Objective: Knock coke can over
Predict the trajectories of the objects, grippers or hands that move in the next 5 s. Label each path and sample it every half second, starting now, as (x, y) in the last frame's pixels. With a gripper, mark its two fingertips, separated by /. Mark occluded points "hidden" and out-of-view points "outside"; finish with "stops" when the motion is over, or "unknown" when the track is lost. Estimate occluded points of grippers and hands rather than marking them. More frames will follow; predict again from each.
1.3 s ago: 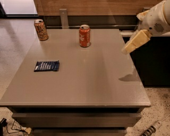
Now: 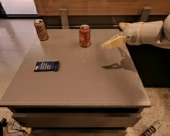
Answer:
robot gripper: (103, 47)/(120, 24) (98, 44)/(116, 23) (94, 41)/(112, 21) (90, 39)/(108, 21) (87, 39)/(104, 21) (83, 39)/(100, 22) (81, 41)/(98, 25) (80, 42)/(95, 28) (80, 40)/(91, 29) (80, 39)/(87, 31) (80, 38)/(85, 31)

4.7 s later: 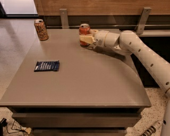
red coke can: (85, 35) (84, 35) (85, 33) (87, 31) (90, 30) (92, 30) (93, 31) (93, 35) (94, 38) (94, 41) (93, 44)
robot gripper: (80, 38)/(86, 31) (80, 38)/(85, 31) (80, 36)/(86, 29) (82, 34)/(87, 27) (84, 34)/(89, 27) (87, 34)/(91, 27) (88, 35)/(92, 29) (89, 39)/(92, 32) (89, 42)/(93, 35) (89, 45)/(93, 39) (88, 47)/(92, 41)

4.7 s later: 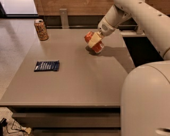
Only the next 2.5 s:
red coke can: (94, 42) (92, 44) (90, 45) stops
robot gripper: (89, 46)/(93, 40) (87, 48)/(92, 41) (84, 49)/(90, 42) stops

